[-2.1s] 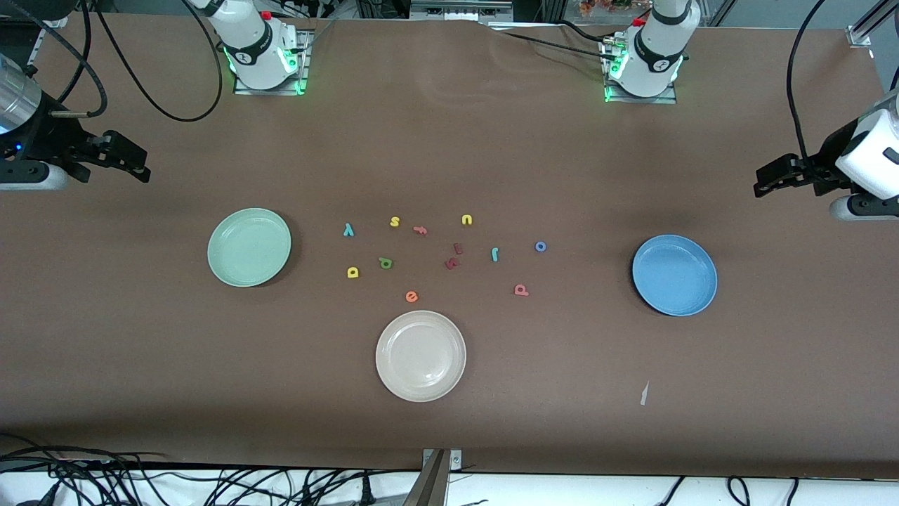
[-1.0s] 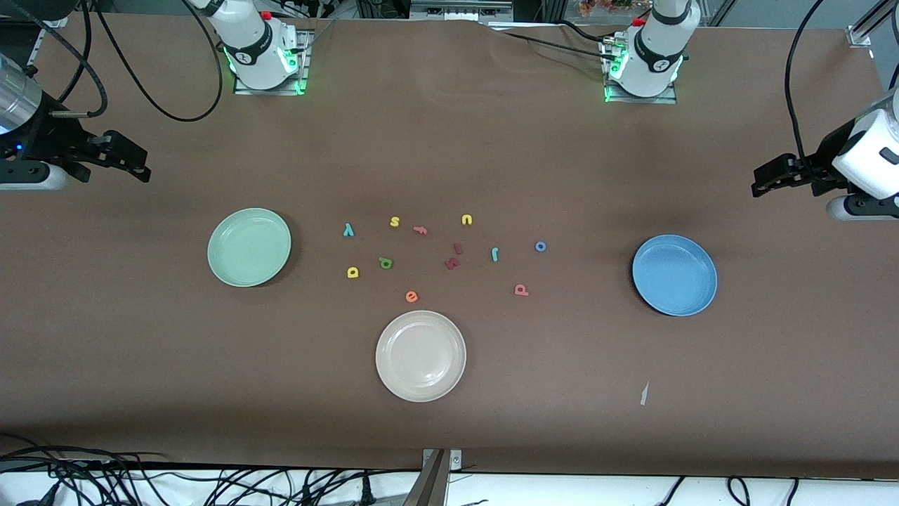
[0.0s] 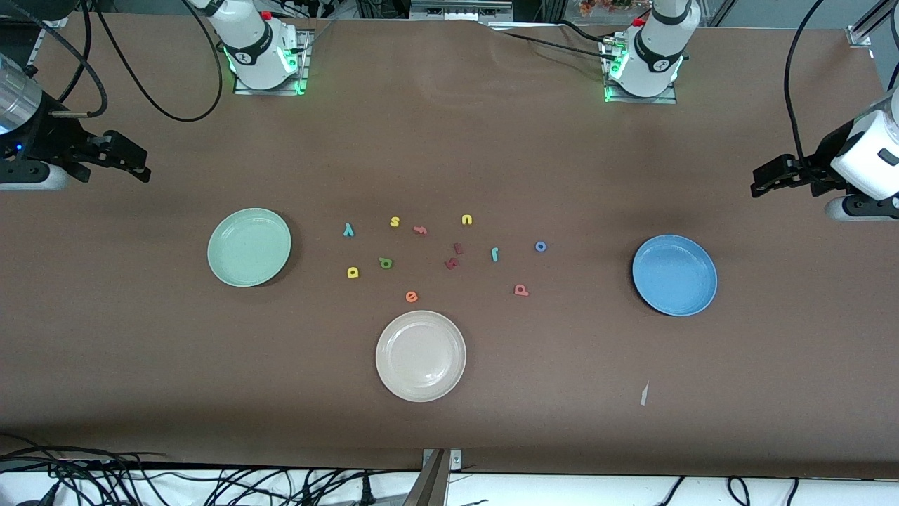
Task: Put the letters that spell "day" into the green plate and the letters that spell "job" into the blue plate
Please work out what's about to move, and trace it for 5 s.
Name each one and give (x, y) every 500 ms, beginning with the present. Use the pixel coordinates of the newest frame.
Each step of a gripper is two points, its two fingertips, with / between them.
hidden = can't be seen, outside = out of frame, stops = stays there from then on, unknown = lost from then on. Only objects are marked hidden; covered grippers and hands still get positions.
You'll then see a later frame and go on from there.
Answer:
yellow letter d: (353, 273) (353, 273) (353, 273) (353, 273) (353, 273) (353, 273) (353, 273) (353, 273) (353, 273) (345, 273) (332, 274)
robot's left gripper: (754, 192)/(809, 191) (754, 192)/(809, 191) (753, 192)/(808, 191) (714, 218)/(764, 219) (636, 239)/(680, 242) (560, 249)/(599, 248) (515, 242)/(551, 242) (520, 242)/(551, 243) (528, 237)/(553, 239) stops
robot's right gripper: (91, 177)/(146, 177) (91, 177)/(146, 177) (93, 177)/(148, 177) (96, 179)/(150, 179) (170, 206)/(219, 200) (266, 231)/(310, 234) (324, 246)/(359, 253) (335, 269)/(363, 273) (340, 272)/(364, 275) (347, 274)/(358, 276) (306, 266)/(317, 268)

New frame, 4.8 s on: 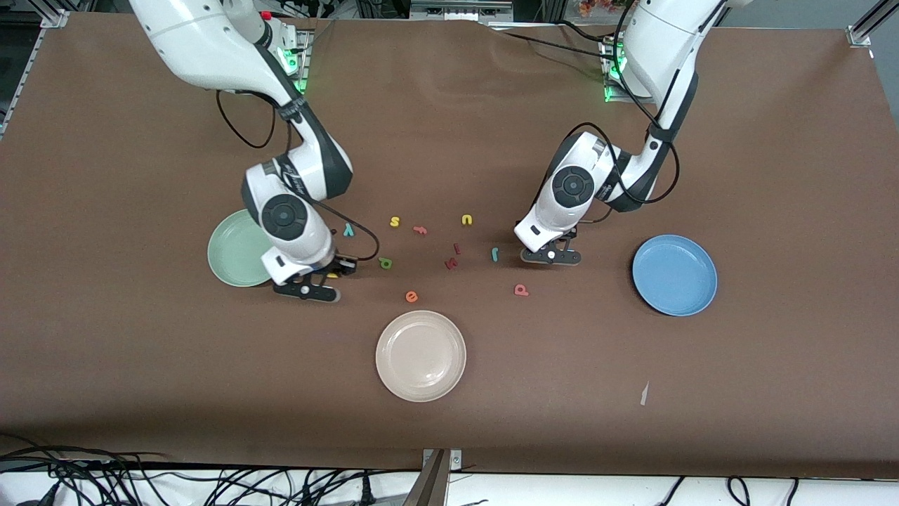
yellow letter d: (332, 274) hidden (253, 247) stops
teal letter y: (348, 229) (348, 229) (348, 229) (348, 229) (348, 229) (348, 229) (348, 229) (344, 235) (318, 239) (278, 239) hidden
robot's left gripper: (530, 238)/(547, 240) (530, 241)/(547, 243) (532, 243)/(545, 244) (533, 244)/(544, 245) (586, 256)/(597, 258) (671, 265)/(682, 270) (648, 275)/(681, 287) (566, 286)/(605, 290) (514, 295)/(551, 293) (502, 294)/(534, 292) (506, 293)/(524, 292)
robot's right gripper: (327, 272)/(339, 274) (267, 252)/(279, 254) (241, 241)/(265, 244) (280, 240)/(316, 246) (313, 229)/(346, 234) (331, 224)/(362, 230) (341, 228)/(363, 233) (349, 234)/(355, 235) (316, 235)/(321, 235) (272, 233)/(278, 233) (264, 232)/(270, 232)

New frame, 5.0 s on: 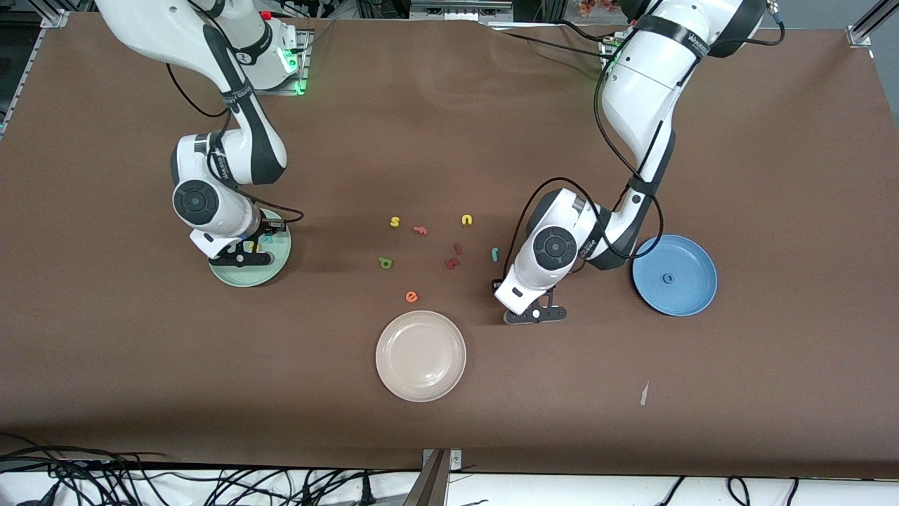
green letter a: (385, 263) (385, 263) (385, 263) (385, 263) (385, 263) hidden hidden hidden hidden (267, 253) (267, 253)
robot's left gripper: (506, 293)/(525, 291) (511, 293)/(523, 293) (536, 292)/(548, 292) (618, 290)/(631, 292) (666, 277)/(678, 281) (653, 271)/(689, 282) (563, 264)/(602, 268) (497, 258)/(535, 256) (483, 258)/(516, 253) (485, 255)/(508, 251) (490, 255)/(498, 254)
robot's right gripper: (264, 232)/(270, 232) (259, 239)/(284, 240) (320, 249)/(356, 254) (360, 254)/(391, 266) (370, 258)/(397, 267) (378, 264)/(391, 269) (347, 266)/(361, 270) (272, 258)/(287, 261) (233, 242)/(254, 245) (206, 221)/(249, 222) (138, 182)/(185, 180)

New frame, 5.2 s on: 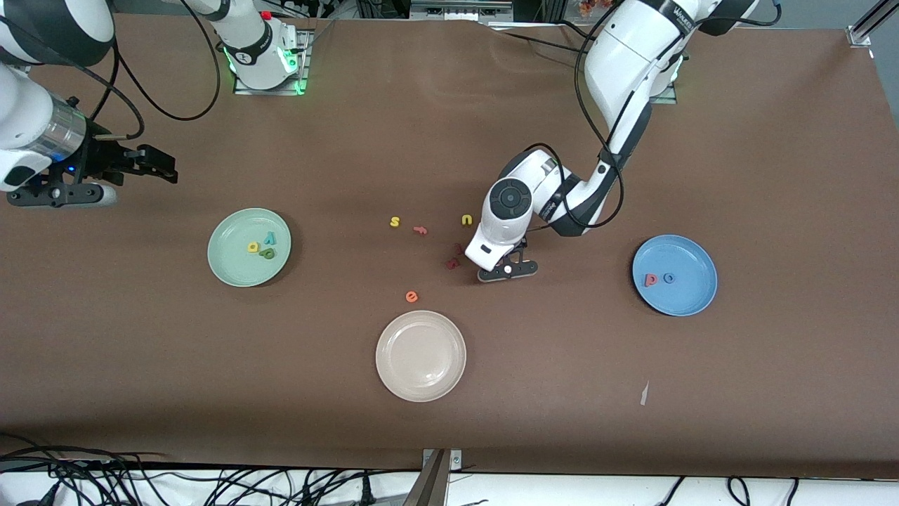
robot's left gripper: (492, 255)/(497, 255) (547, 273)/(552, 273) (627, 283)/(631, 284) (670, 277)/(681, 282) (693, 269)/(731, 285) (747, 249)/(794, 262) (783, 228)/(838, 237) (770, 195)/(828, 201) (762, 184)/(818, 187) stops
robot's right gripper: (125, 181)/(174, 179) (112, 196)/(166, 195) (91, 201)/(144, 201) (64, 164)/(119, 165) (69, 159)/(124, 160) (69, 162)/(123, 162) (75, 163)/(130, 163) stops

